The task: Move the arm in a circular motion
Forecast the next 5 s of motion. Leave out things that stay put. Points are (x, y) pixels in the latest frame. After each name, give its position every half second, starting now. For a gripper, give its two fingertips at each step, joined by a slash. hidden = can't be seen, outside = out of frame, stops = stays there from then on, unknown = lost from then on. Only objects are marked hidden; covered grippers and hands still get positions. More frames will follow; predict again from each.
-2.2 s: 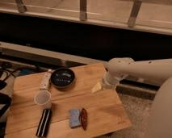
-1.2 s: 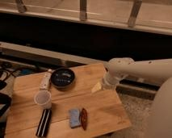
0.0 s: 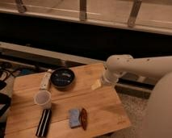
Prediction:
robot's right gripper: (93, 90)/(110, 86) (93, 82)/(109, 77) (85, 81)/(100, 73) (81, 85)/(96, 76) (82, 91)/(98, 81) (90, 92)/(106, 83) (92, 88)/(107, 78) (93, 88)/(107, 77) (90, 87)/(103, 76) (87, 91)/(101, 79) (91, 93)/(105, 80)

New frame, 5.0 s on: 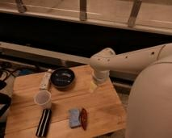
robot's right gripper: (91, 93)/(105, 80) (93, 91)/(105, 78) (93, 91)/(105, 78) (93, 92)/(105, 79) (93, 93)/(104, 79) (94, 93)/(106, 79) (94, 93)/(105, 79) (94, 90)/(103, 76) (92, 92)/(102, 77) (92, 95)/(102, 80) (94, 96)/(102, 80)

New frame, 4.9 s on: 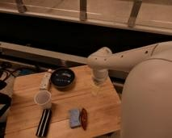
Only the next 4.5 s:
robot's right gripper: (94, 96)/(103, 80) (94, 92)/(103, 77) (95, 94)/(103, 79) (95, 94)/(102, 79) (95, 92)/(102, 77) (96, 95)/(102, 79) (94, 94)/(100, 78) (95, 96)/(100, 80) (96, 94)/(100, 78) (95, 94)/(99, 78)

